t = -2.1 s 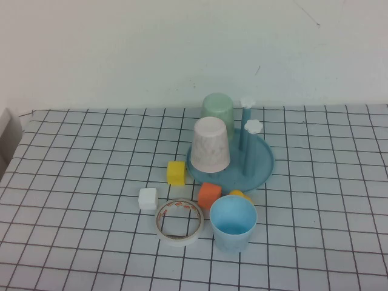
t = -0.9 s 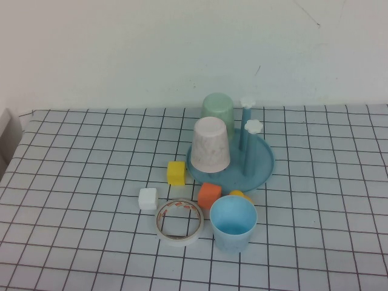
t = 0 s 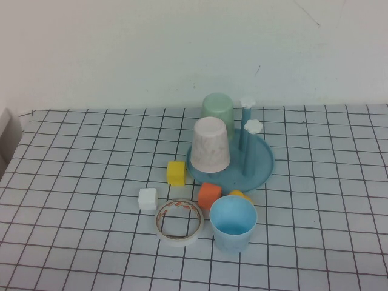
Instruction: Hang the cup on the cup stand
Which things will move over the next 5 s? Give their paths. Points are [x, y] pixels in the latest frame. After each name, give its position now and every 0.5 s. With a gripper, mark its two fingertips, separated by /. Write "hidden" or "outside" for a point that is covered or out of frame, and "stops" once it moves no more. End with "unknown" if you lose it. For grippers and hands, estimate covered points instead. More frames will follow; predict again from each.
light blue cup: [233, 223] [233, 223] [233, 223] [233, 223] [233, 223] [233, 223] [232, 212] [229, 184] [196, 177] [176, 140] [192, 146]
robot's left gripper: outside outside [10, 221]/[10, 221] [119, 202]/[119, 202] [190, 175]/[208, 191] [211, 189]/[239, 206] [220, 216]/[224, 219] [223, 179]/[223, 180] [181, 167]/[181, 168] [158, 123]/[159, 124] [174, 123]/[174, 124]

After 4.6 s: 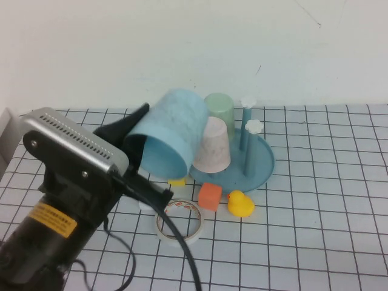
light blue cup: [172, 133] [197, 149] [211, 158] [207, 155] [204, 153] [204, 152] [204, 152] [204, 133] [204, 100] [214, 84] [232, 79]
robot's left gripper: [150, 110]/[151, 111] [181, 125]/[181, 126] [196, 131]/[197, 132] [189, 128]/[190, 128] [186, 127]/[187, 127] [181, 123]/[182, 124] [185, 126]/[186, 127] [186, 127]/[186, 127] [170, 113]/[191, 126] [114, 113]/[131, 119] outside
robot's right gripper: outside outside [324, 151]/[321, 178] [237, 139]/[245, 170] [233, 138]/[243, 171] [207, 102]/[223, 140] [197, 117]/[211, 159] [198, 119]/[210, 155] [197, 92]/[212, 121] [211, 42]/[239, 43] [240, 50]/[273, 36]

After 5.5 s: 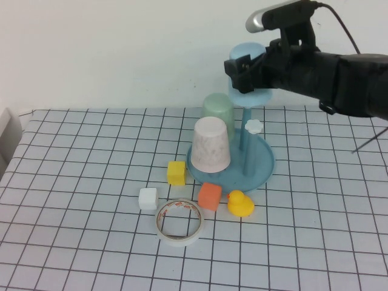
light blue cup: [250, 75] [251, 70] [251, 80] [251, 98] [251, 116] stops
robot's right gripper: [229, 66]/[258, 56] [231, 58]/[262, 49] [232, 72]/[261, 64] [233, 81]/[265, 73] [246, 66]/[254, 65] [301, 39]/[301, 39] outside outside outside outside outside

